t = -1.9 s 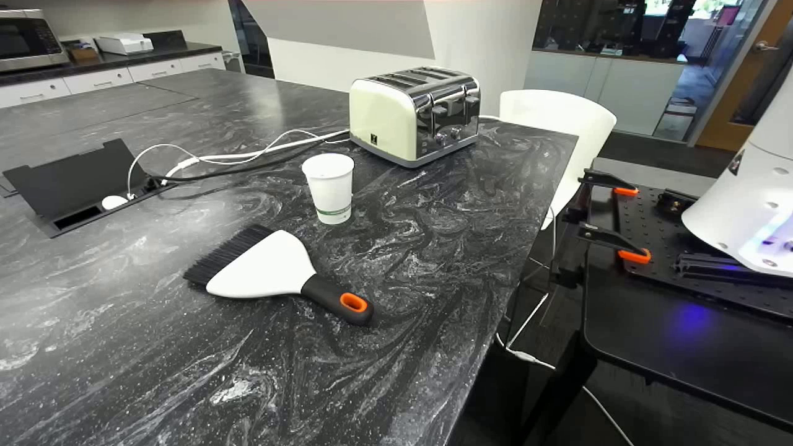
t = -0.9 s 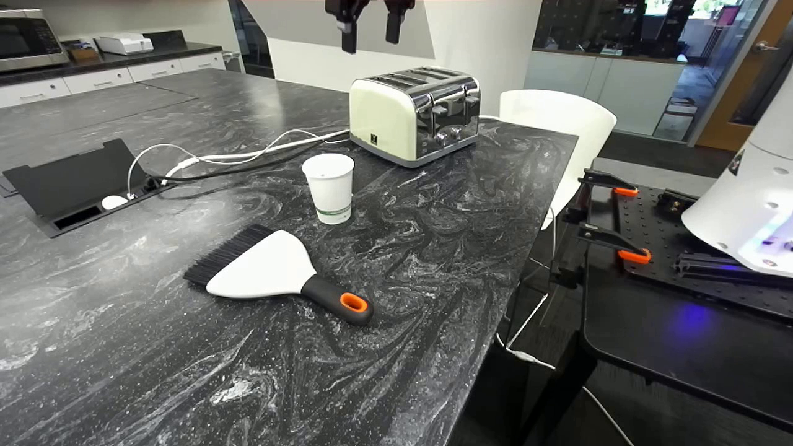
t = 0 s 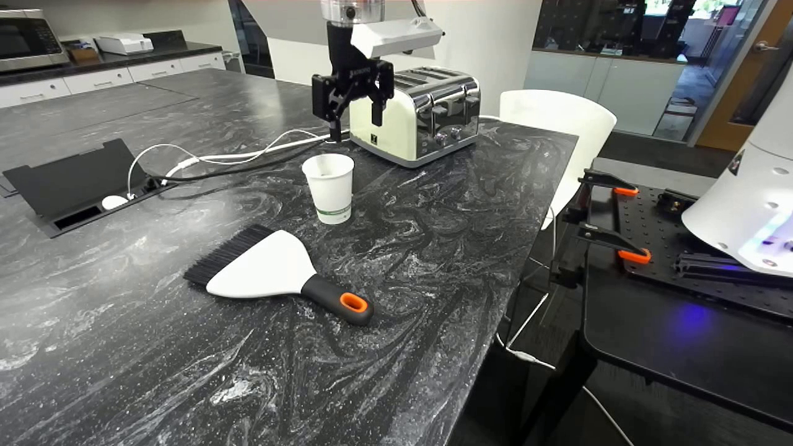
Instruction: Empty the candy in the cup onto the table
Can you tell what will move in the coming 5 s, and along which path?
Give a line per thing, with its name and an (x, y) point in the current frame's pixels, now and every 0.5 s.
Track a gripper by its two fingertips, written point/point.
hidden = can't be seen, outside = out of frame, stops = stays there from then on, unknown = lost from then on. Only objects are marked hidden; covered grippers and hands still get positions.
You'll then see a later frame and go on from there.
white paper cup: (330, 187) (330, 187) (330, 187) (332, 184) (327, 179) (342, 132) (401, 108) (443, 106) (457, 132) (469, 146) (476, 148)
pile of wrapped candies: hidden hidden hidden hidden (326, 185) (343, 138) (402, 113) (443, 111) (455, 137) (465, 151) (469, 154)
gripper: (375, 125)/(338, 139) (370, 141)/(333, 155) (364, 153)/(337, 164) (353, 161)/(348, 163) (345, 158)/(344, 159) (351, 109)/(349, 110) (417, 76)/(416, 77) (453, 72)/(452, 74) (459, 109)/(458, 110) (469, 125)/(468, 127) (471, 124)/(471, 126)

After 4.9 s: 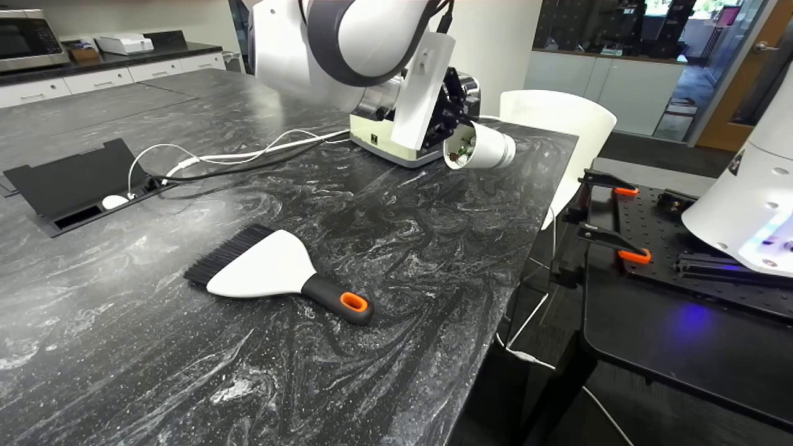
white paper cup: (477, 146) (474, 152) (471, 149) (470, 146) (474, 135) (474, 127) (471, 117) (465, 116) (456, 115) (431, 107) (372, 118)
pile of wrapped candies: (471, 152) (464, 158) (460, 158) (456, 158) (444, 171) (427, 193) (415, 202) stops
gripper: (472, 124)/(472, 125) (464, 131)/(464, 133) (458, 133)/(458, 134) (454, 127)/(454, 129) (457, 117)/(457, 118) (455, 111)/(456, 113) (451, 100)/(452, 102) (445, 98)/(445, 100) (438, 102)/(438, 103) (417, 75)/(417, 77) (369, 89)/(369, 91)

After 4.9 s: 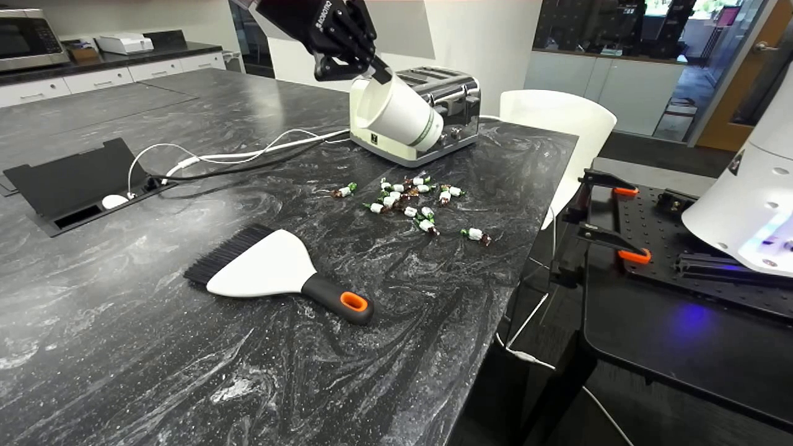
white paper cup: (398, 111) (303, 134) (205, 120) (210, 128) (231, 145) (251, 165) (260, 175) (264, 182) stops
gripper: (387, 80)/(387, 82) (307, 106)/(306, 108) (223, 94)/(222, 95) (228, 105)/(227, 106) (253, 127)/(251, 127) (271, 142)/(270, 143) (279, 157)/(278, 157) (282, 156)/(266, 163) (284, 92)/(240, 103) (340, 28)/(298, 41) (384, 9)/(350, 23)

